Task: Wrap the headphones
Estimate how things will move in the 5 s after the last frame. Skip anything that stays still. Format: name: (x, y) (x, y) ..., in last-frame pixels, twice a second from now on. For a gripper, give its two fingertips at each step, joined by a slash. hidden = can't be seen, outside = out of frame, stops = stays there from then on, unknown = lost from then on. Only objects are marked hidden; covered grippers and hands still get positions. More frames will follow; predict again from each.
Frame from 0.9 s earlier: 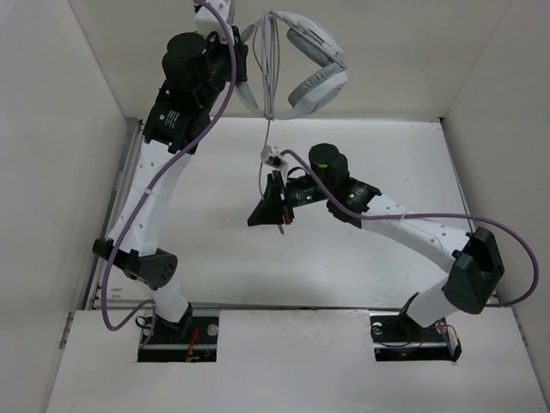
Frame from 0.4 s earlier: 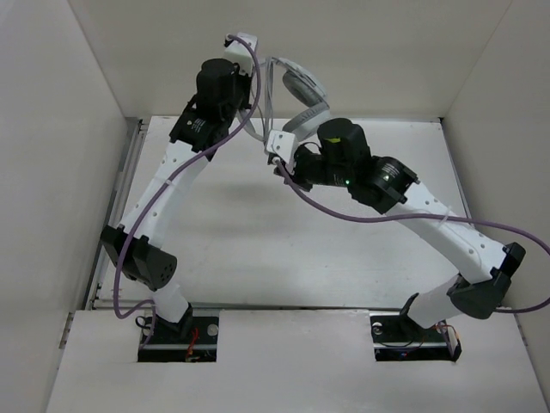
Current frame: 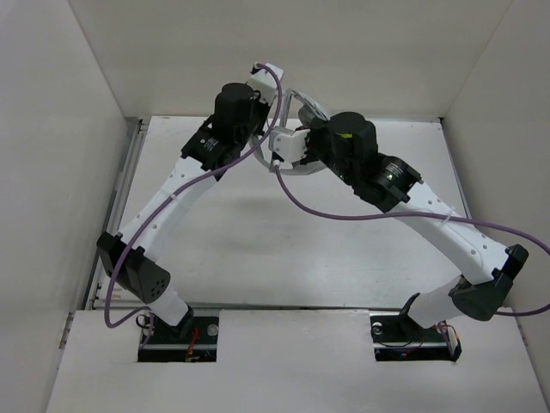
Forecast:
white headphones with cable: (293, 133) (305, 148) (308, 176) (308, 200) (309, 205) (312, 202) (317, 198) (313, 189) (308, 184) stops
robot's left gripper: (257, 106)/(262, 108) (272, 118)/(276, 121) (277, 144)/(281, 147) (285, 171)/(288, 174) (289, 178)/(291, 181) (292, 174)/(295, 177) (294, 174)/(297, 176) (286, 175)/(289, 176) (275, 175)/(279, 176) (269, 172)/(279, 174) (242, 122)/(269, 131)
robot's right gripper: (314, 118)/(314, 118) (327, 95)/(328, 94) (319, 125)/(320, 116) (320, 154)/(320, 144) (330, 162)/(330, 153) (338, 158)/(339, 150) (370, 147)/(377, 140) (382, 156)/(390, 150) (397, 158)/(406, 153) (410, 162)/(422, 157) (413, 186)/(428, 182)

